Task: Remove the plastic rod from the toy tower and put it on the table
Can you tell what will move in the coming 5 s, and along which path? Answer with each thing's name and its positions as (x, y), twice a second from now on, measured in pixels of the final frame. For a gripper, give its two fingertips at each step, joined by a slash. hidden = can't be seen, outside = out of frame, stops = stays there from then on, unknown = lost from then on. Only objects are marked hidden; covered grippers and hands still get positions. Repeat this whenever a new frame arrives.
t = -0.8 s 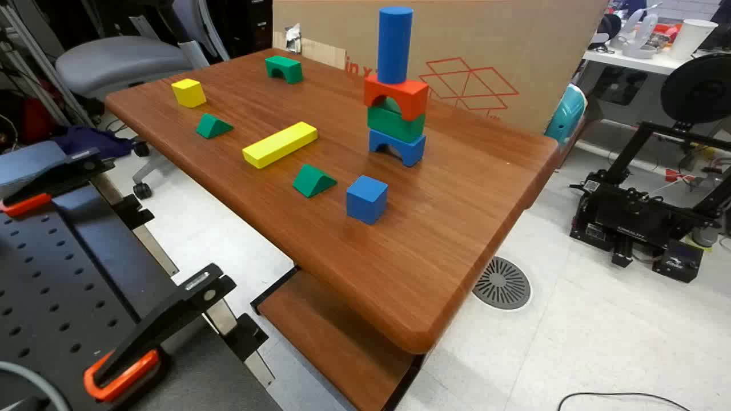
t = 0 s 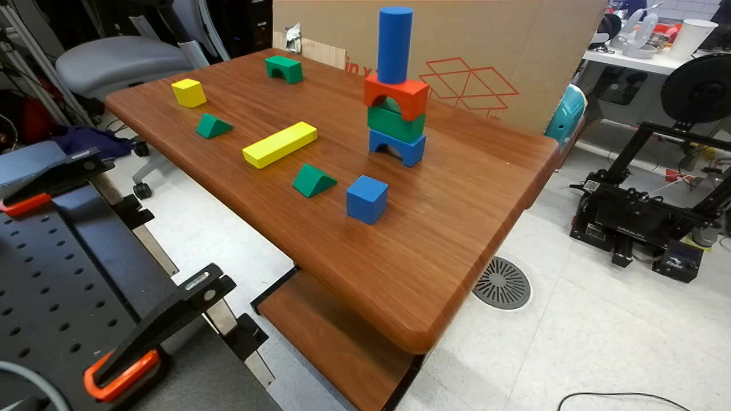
blue cylinder: (394, 46) (394, 46) (394, 46) (394, 46) (394, 46) (394, 46) (394, 46) (394, 46) (394, 46) (390, 44) (399, 23)
black robot gripper: outside outside outside outside outside outside outside (373, 0)/(445, 9) (356, 15)/(427, 31) (362, 29)/(403, 39) (376, 11)/(408, 17)

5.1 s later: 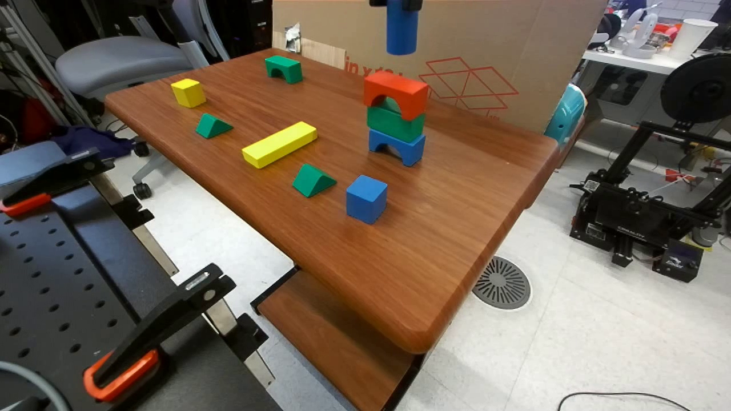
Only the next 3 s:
blue cylinder: (402, 16) (425, 3) (437, 26) (446, 59) (455, 92) (455, 97) (455, 100)
black robot gripper: (379, 5)/(411, 9) outside outside outside (442, 83)/(466, 92) (441, 64)/(486, 77) (440, 48)/(504, 63)

